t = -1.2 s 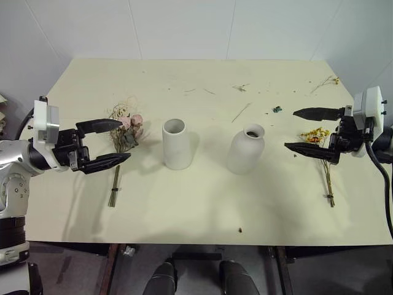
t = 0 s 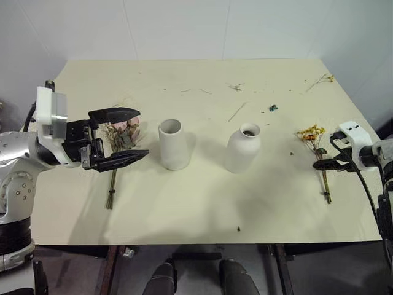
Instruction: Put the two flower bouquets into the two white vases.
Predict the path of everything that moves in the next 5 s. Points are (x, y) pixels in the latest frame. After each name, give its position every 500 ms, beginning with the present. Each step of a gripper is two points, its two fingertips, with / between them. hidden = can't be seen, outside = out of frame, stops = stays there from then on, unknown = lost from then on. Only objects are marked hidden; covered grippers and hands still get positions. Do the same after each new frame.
yellow and orange flower bouquet: (317, 156) (316, 125) (314, 62) (288, 43) (262, 69) (245, 101) (242, 107) stops
pink rose bouquet: (120, 144) (120, 144) (120, 144) (120, 144) (120, 144) (120, 144) (120, 144) (120, 144) (120, 144) (119, 72) (130, 37)
left gripper: (140, 112)/(149, 151) (145, 109)/(154, 147) (150, 107)/(159, 141) (149, 106)/(160, 138) (124, 110)/(140, 136) (87, 119)/(109, 134) (104, 148)/(120, 153) (120, 159)/(128, 161) (119, 164)/(122, 165) (124, 108)/(128, 109) (145, 77)/(149, 79)
right gripper: (322, 162)/(313, 165) (318, 136)/(315, 137) (314, 60)/(310, 62) (281, 51)/(276, 53) (268, 78)/(260, 89) (281, 87)/(264, 111) (278, 101)/(268, 133) (267, 111)/(261, 146) (261, 113)/(255, 149) (265, 112)/(258, 147) (266, 110)/(256, 144)

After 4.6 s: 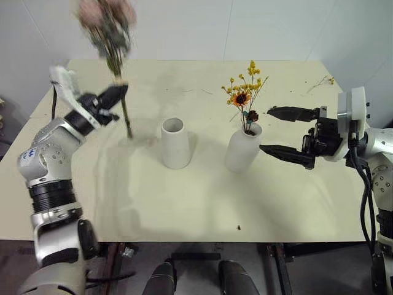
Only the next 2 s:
pink rose bouquet: (112, 42) (134, 36) (151, 48) (155, 77) (152, 86)
left gripper: (125, 85)/(128, 86) (150, 75)/(154, 77) (163, 81)/(171, 86) (150, 99)/(167, 114) (133, 108)/(147, 133)
right gripper: (266, 112)/(259, 146) (266, 110)/(256, 143) (265, 108)/(252, 140) (266, 106)/(252, 137) (270, 107)/(257, 136)

